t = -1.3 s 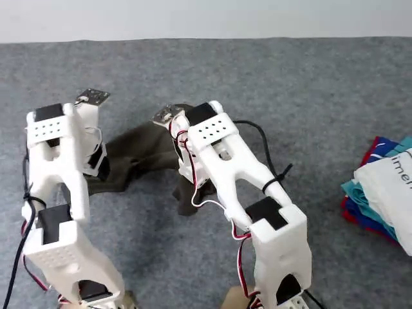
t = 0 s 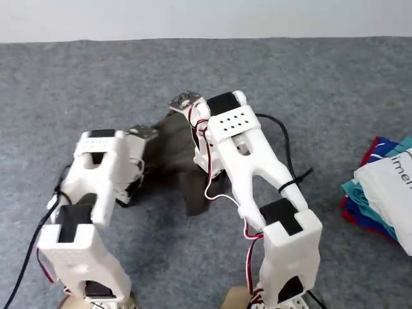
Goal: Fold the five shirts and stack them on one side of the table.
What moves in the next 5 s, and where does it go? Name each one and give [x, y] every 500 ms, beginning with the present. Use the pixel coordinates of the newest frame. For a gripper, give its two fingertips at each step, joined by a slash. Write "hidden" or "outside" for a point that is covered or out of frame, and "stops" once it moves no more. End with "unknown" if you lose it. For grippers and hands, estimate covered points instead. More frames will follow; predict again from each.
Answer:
dark olive T-shirt with bear print: [162, 161] [162, 161] [161, 161] [163, 161] [173, 162] [190, 164] [203, 164] [207, 162] [223, 164] [232, 166] [235, 169]
left gripper: [106, 196]/[121, 203] [102, 194]/[119, 199] [97, 192]/[117, 195] [94, 188]/[117, 190] [96, 182]/[122, 183] [97, 185]/[124, 182] [96, 191]/[125, 186] [95, 194]/[124, 189] [95, 195]/[124, 190] [95, 192]/[123, 187] [93, 186]/[121, 181]
right gripper: [207, 174]/[219, 167] [210, 167]/[219, 162] [213, 160]/[220, 156] [216, 150]/[220, 146] [221, 128]/[226, 124] [239, 110]/[244, 107] [260, 99]/[265, 96] [269, 96]/[274, 93] [289, 95]/[295, 92] [299, 97]/[305, 94] [300, 102]/[306, 98]

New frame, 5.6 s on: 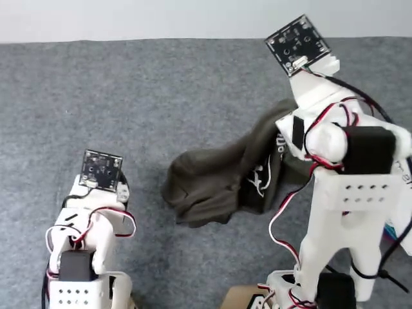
dark olive T-shirt with bear print: [238, 173] [238, 176] [239, 176] [239, 176] [237, 174] [236, 172] [232, 164] [206, 149] [161, 138] [151, 140] [156, 157]
left gripper: [92, 179]/[120, 175] [126, 172]/[150, 179] [170, 172]/[187, 193] [178, 171]/[192, 194] [170, 157]/[180, 172] [161, 142]/[168, 150] [145, 120]/[151, 124] [80, 86]/[88, 89] [0, 50]/[4, 52] [0, 39]/[0, 40] [0, 65]/[0, 66]
right gripper: [301, 107]/[306, 104] [298, 116]/[304, 113] [302, 117]/[308, 114] [303, 117]/[308, 114] [303, 116]/[309, 113] [303, 116]/[309, 112] [308, 106]/[313, 102] [319, 95]/[325, 91] [336, 91]/[343, 87] [340, 89]/[347, 85] [355, 97]/[363, 93]

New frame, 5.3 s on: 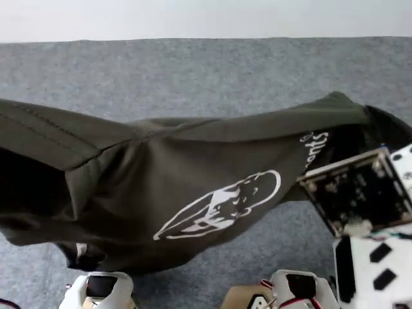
dark olive T-shirt with bear print: [167, 180] [175, 162] [201, 147] [202, 136] [202, 130] [197, 139] [197, 141] [197, 144] [198, 146] stops
left gripper: [0, 100]/[0, 101] [13, 46]/[19, 47] [84, 31]/[91, 32] [97, 26]/[104, 28] [106, 23]/[113, 24] [101, 25]/[107, 27] [98, 31]/[107, 34] [93, 60]/[109, 63] [88, 88]/[112, 93] [111, 145]/[134, 153] [141, 209]/[160, 221]
right gripper: [367, 113]/[375, 108] [339, 102]/[346, 98] [320, 75]/[326, 71] [305, 56]/[311, 53] [290, 45]/[300, 40] [282, 63]/[306, 48] [279, 78]/[304, 63] [275, 105]/[299, 93] [271, 133]/[294, 124] [284, 140]/[306, 134] [302, 142]/[322, 138]

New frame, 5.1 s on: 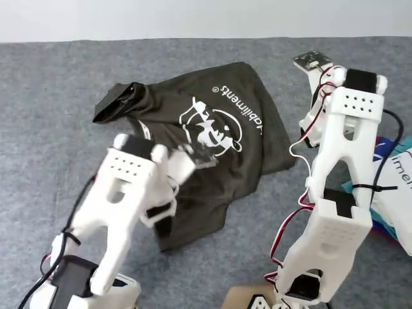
dark olive T-shirt with bear print: [198, 147] [198, 147] [198, 147] [198, 147] [198, 146] [198, 146] [198, 143] [197, 136] [195, 133] stops
left gripper: [147, 222]/[165, 235] [151, 225]/[169, 248] [154, 232]/[168, 254] [159, 239]/[167, 251] [160, 240]/[165, 247] [158, 238]/[163, 243] [158, 211]/[162, 216] [135, 192]/[140, 196] [117, 186]/[122, 189] [108, 184]/[113, 187] [107, 183]/[113, 186]
right gripper: [305, 143]/[325, 139] [312, 134]/[332, 130] [315, 128]/[336, 124] [321, 118]/[343, 114] [324, 114]/[347, 110] [325, 114]/[347, 109] [318, 114]/[340, 109] [294, 137]/[314, 132] [276, 156]/[295, 151] [267, 167]/[285, 162] [266, 171]/[280, 166]

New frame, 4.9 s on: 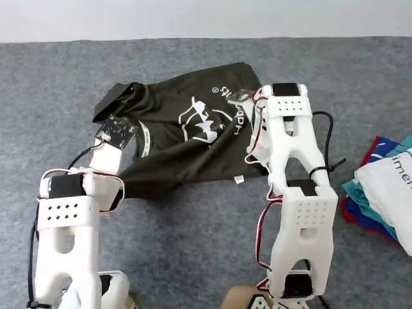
dark olive T-shirt with bear print: [193, 133] [192, 132] [191, 131] [177, 119] [158, 106] [174, 167] [185, 173] [184, 176] [186, 156] [191, 144] [194, 139]
left gripper: [108, 184]/[113, 187] [105, 179]/[110, 183] [101, 175]/[106, 178] [72, 125]/[78, 127] [0, 55]/[9, 55] [0, 76]/[0, 76] [0, 100]/[0, 100] [0, 87]/[0, 87] [38, 53]/[42, 54] [86, 46]/[93, 48] [107, 37]/[113, 39]
right gripper: [266, 172]/[281, 167] [268, 168]/[278, 164] [270, 164]/[276, 161] [284, 120]/[289, 118] [324, 82]/[331, 79] [391, 106]/[399, 100] [402, 125]/[408, 119] [402, 129]/[410, 124] [351, 104]/[358, 100] [307, 82]/[312, 79] [295, 62]/[301, 59]

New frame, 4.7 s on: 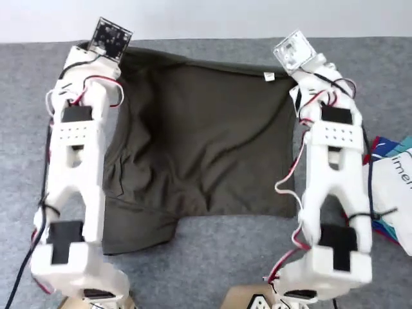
dark olive T-shirt with bear print: [192, 145] [195, 134] [192, 152] [191, 163] [190, 173] [190, 176] [190, 179] stops
left gripper: [102, 50]/[107, 52] [111, 28]/[117, 30] [103, 68]/[109, 71] [106, 114]/[112, 116] [108, 157]/[113, 159] [104, 190]/[110, 192] [100, 220]/[105, 222] [100, 232]/[106, 234] [100, 233]/[106, 236] [99, 232]/[110, 230] [97, 231]/[115, 224]
right gripper: [299, 79]/[305, 75] [293, 52]/[298, 48] [292, 86]/[297, 83] [287, 107]/[292, 104] [284, 129]/[290, 126] [287, 156]/[292, 153] [289, 166]/[294, 164] [290, 169]/[295, 167] [288, 174]/[293, 172] [286, 175]/[295, 177] [284, 176]/[298, 183]

